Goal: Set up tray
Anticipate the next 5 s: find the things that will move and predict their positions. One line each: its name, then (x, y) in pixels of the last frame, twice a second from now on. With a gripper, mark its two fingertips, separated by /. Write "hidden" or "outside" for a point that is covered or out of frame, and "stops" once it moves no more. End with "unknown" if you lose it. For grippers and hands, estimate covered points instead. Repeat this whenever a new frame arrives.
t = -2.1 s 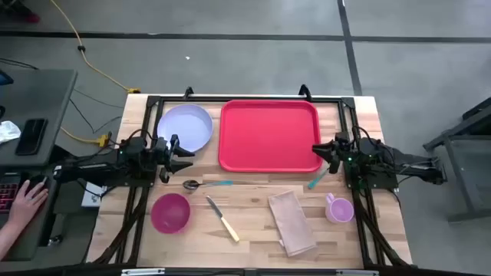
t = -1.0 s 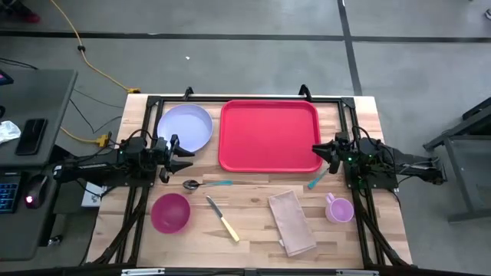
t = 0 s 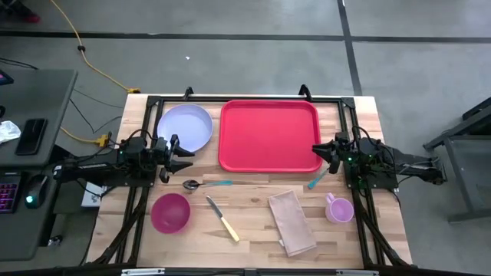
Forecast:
robot's right gripper: (311, 150)/(311, 147) (311, 150)/(311, 147) (311, 150)/(311, 147) (311, 149)/(312, 147) (311, 149)/(312, 147) (313, 142)/(314, 140) (314, 144)/(314, 142) (321, 148)/(321, 145) (335, 166)/(334, 163) (344, 174)/(343, 171) (344, 190)/(343, 187)

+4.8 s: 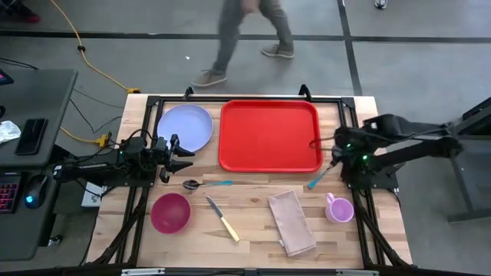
robot's right gripper: (342, 184)/(341, 180) (349, 194)/(348, 191) (350, 201)/(350, 197) (342, 208)/(342, 204) (339, 206)/(339, 202) (342, 205)/(343, 201) (347, 208)/(348, 202) (344, 207)/(346, 200) (343, 207)/(345, 201) (341, 211)/(343, 206) (339, 214)/(339, 212)

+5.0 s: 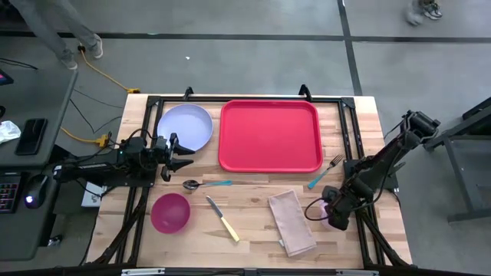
lilac plastic mug: (333, 215) (332, 217) (328, 215) (319, 193) (307, 179) (289, 172) (265, 152) (249, 134) (247, 134) (249, 135) (252, 139)
robot's left gripper: (194, 153)/(192, 162) (194, 153)/(192, 163) (194, 153)/(192, 163) (194, 153)/(192, 162) (194, 153)/(192, 162) (194, 153)/(192, 162) (191, 144)/(190, 154) (186, 133)/(185, 140) (192, 131)/(192, 138) (217, 129)/(220, 138) (232, 127)/(235, 137)
robot's right gripper: (339, 214)/(339, 212) (338, 212)/(338, 212) (333, 208)/(333, 208) (324, 185)/(324, 185) (316, 172)/(316, 171) (292, 165)/(292, 165) (270, 141)/(270, 141) (254, 125)/(254, 125) (253, 124)/(253, 124) (256, 127)/(256, 127) (258, 130)/(258, 130)

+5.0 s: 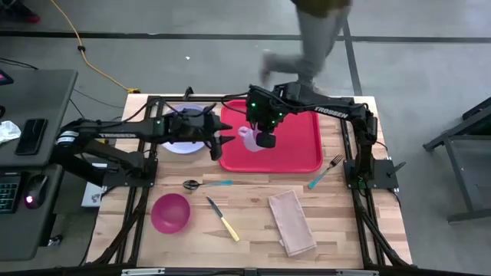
lilac plastic mug: (252, 139) (251, 142) (249, 143) (245, 143) (245, 144) (245, 145) (245, 145) (242, 147) (240, 148) (234, 150) (232, 146)
robot's right gripper: (258, 130)/(258, 130) (255, 133)/(255, 133) (254, 134)/(254, 134) (251, 135)/(251, 135) (251, 136)/(251, 136) (251, 137)/(251, 137) (251, 137)/(251, 136) (250, 138)/(250, 134) (248, 135)/(248, 131) (249, 131)/(250, 127) (253, 131)/(253, 127)

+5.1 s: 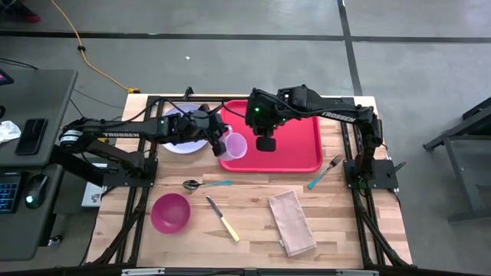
lilac plastic mug: (232, 145) (232, 119) (233, 110) (233, 104) (229, 102) (233, 105) (236, 108) (236, 109) (237, 109) (238, 111) (240, 114)
robot's left gripper: (230, 125)/(231, 126) (226, 101)/(227, 102) (229, 88)/(230, 89) (231, 90)/(232, 91) (224, 89)/(225, 89) (229, 92)/(230, 93) (232, 96)/(232, 97) (231, 97)/(232, 97) (231, 98)/(232, 98) (232, 101)/(233, 101) (235, 106)/(236, 106)
robot's right gripper: (255, 132)/(255, 128) (271, 137)/(272, 133) (277, 139)/(277, 135) (277, 138)/(277, 134) (274, 137)/(275, 134) (270, 138)/(271, 134) stops

